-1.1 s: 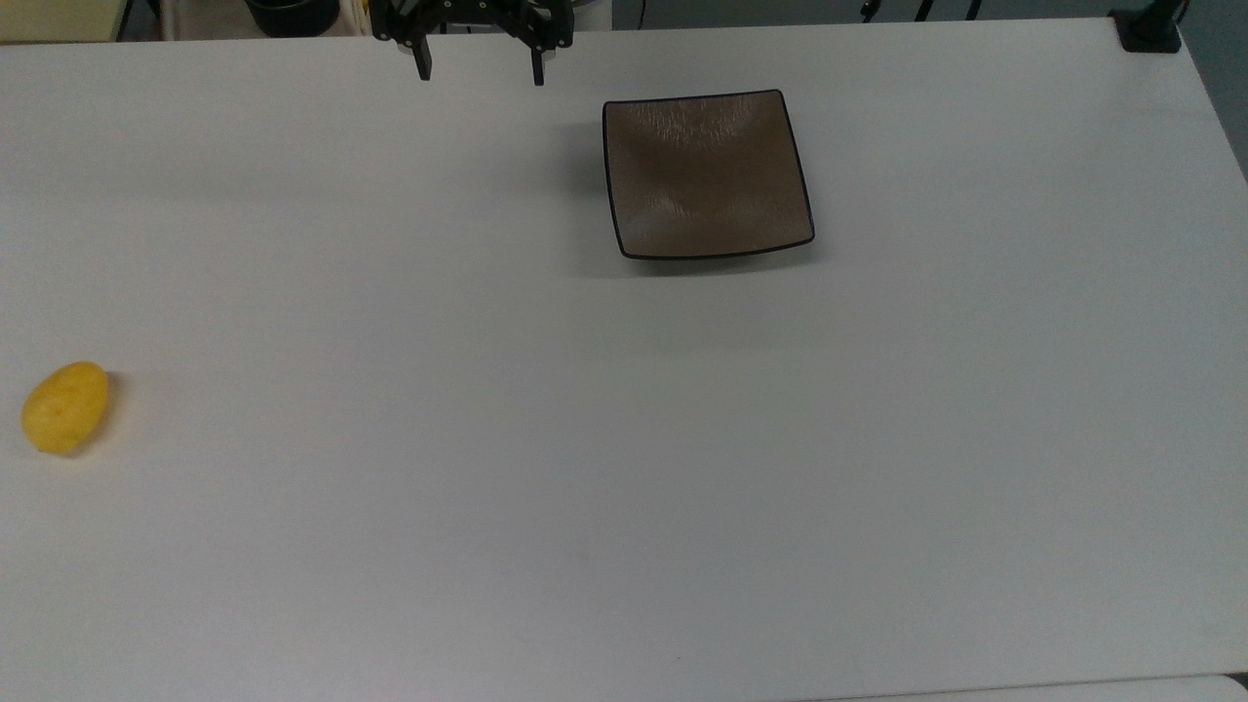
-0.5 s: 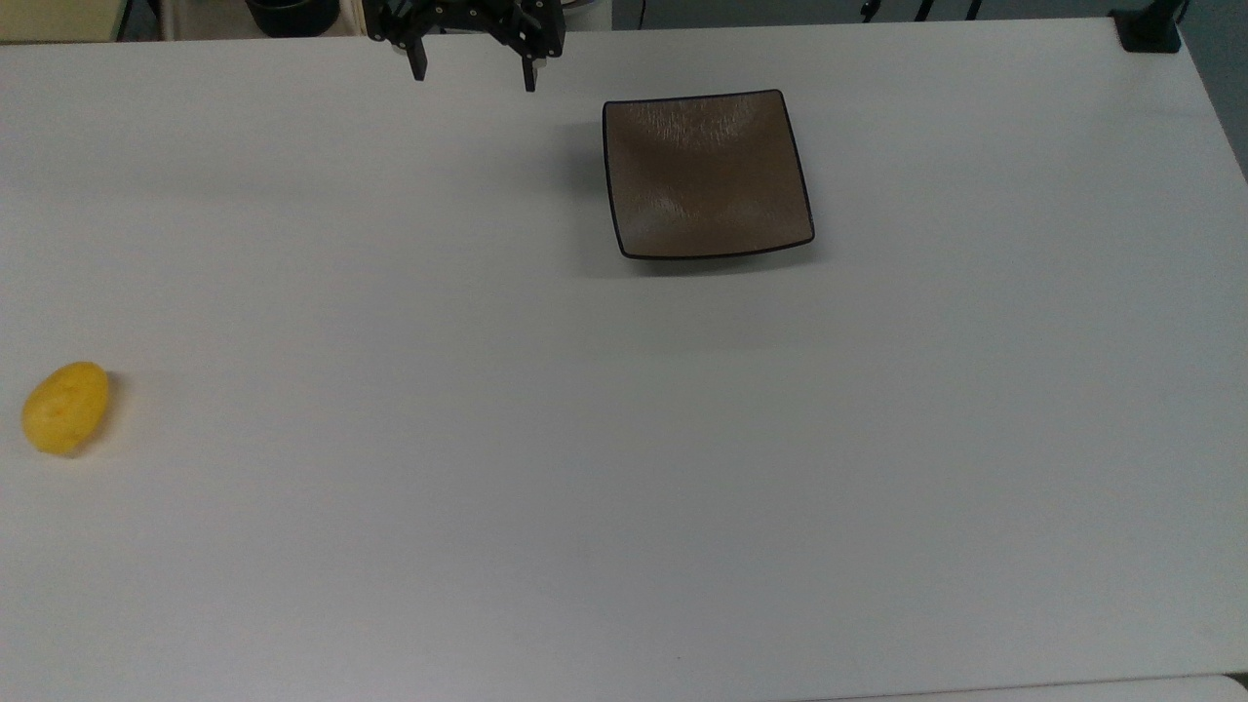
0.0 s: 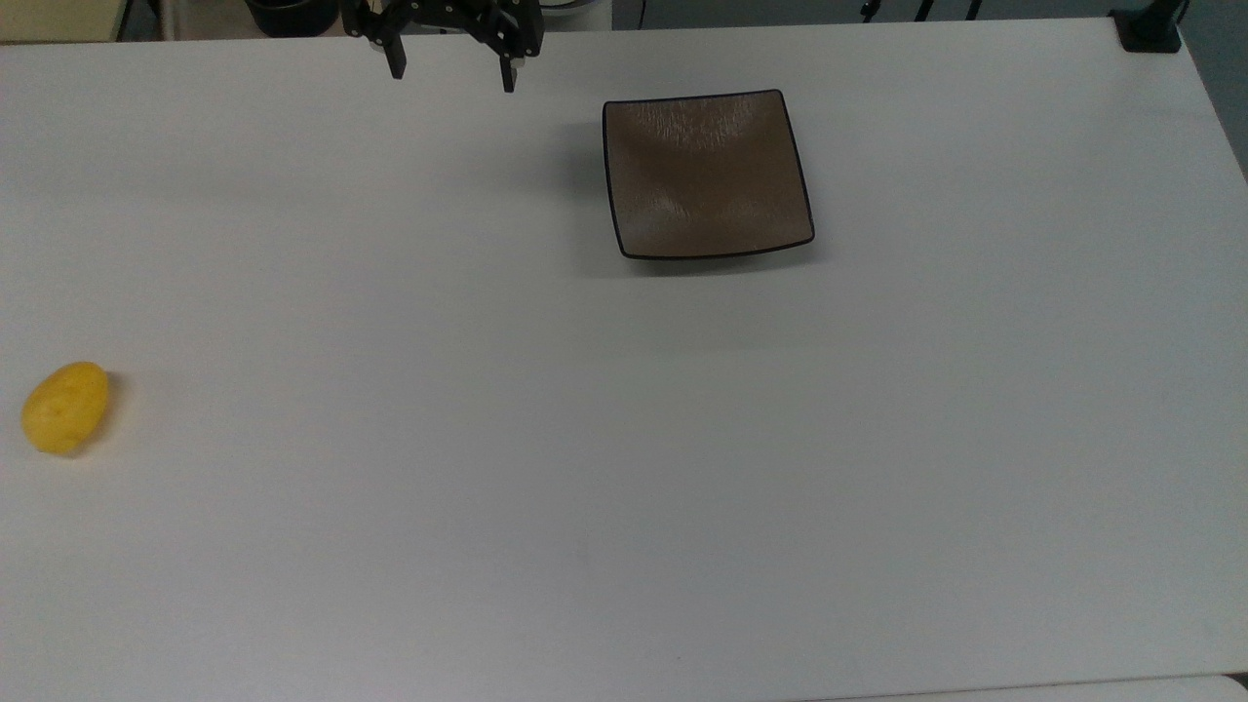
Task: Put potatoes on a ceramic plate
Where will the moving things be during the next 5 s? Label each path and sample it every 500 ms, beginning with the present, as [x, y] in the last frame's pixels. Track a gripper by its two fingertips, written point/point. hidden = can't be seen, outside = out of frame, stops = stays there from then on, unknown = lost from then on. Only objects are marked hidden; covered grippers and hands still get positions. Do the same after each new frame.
yellow potato: [66, 408] [66, 408] [66, 408] [66, 408] [66, 408] [66, 408] [66, 408] [66, 408] [63, 408] [51, 409] [41, 400]
gripper: [405, 73]/[507, 85] [359, 85]/[460, 102] [244, 137]/[339, 165] [147, 223]/[230, 260] [32, 297]/[99, 347] [24, 349]/[84, 400] [18, 359]/[76, 410] [19, 371]/[76, 422] [36, 381]/[91, 430] [40, 393]/[83, 430] [21, 385]/[69, 422]

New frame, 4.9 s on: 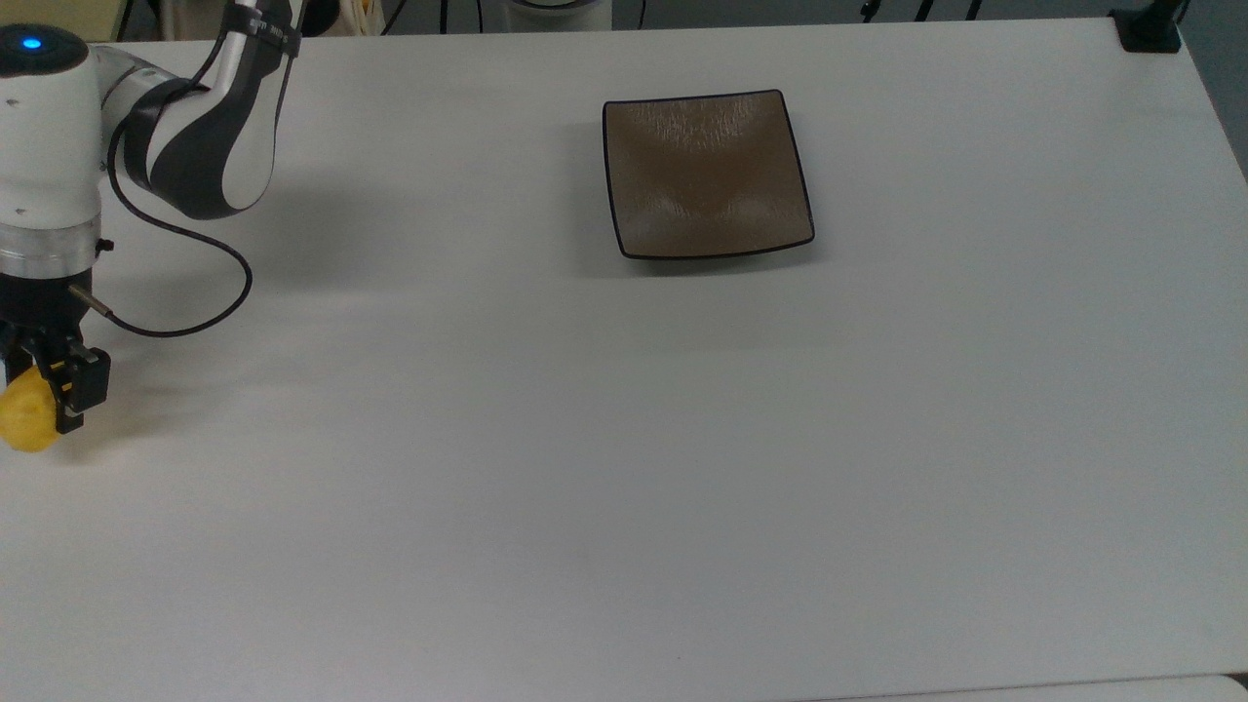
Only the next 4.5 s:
yellow potato: [33, 406] [115, 363] [237, 313] [434, 266] [561, 229] [644, 208] [662, 198] [671, 192] [693, 175] [706, 165]
gripper: [19, 389]/[65, 426] [65, 347]/[118, 382] [204, 302]/[265, 329] [417, 255]/[487, 269] [529, 227]/[596, 232] [615, 204]/[679, 205] [615, 199]/[693, 200] [610, 197]/[690, 199] [568, 164]/[654, 168] [483, 127]/[576, 131]

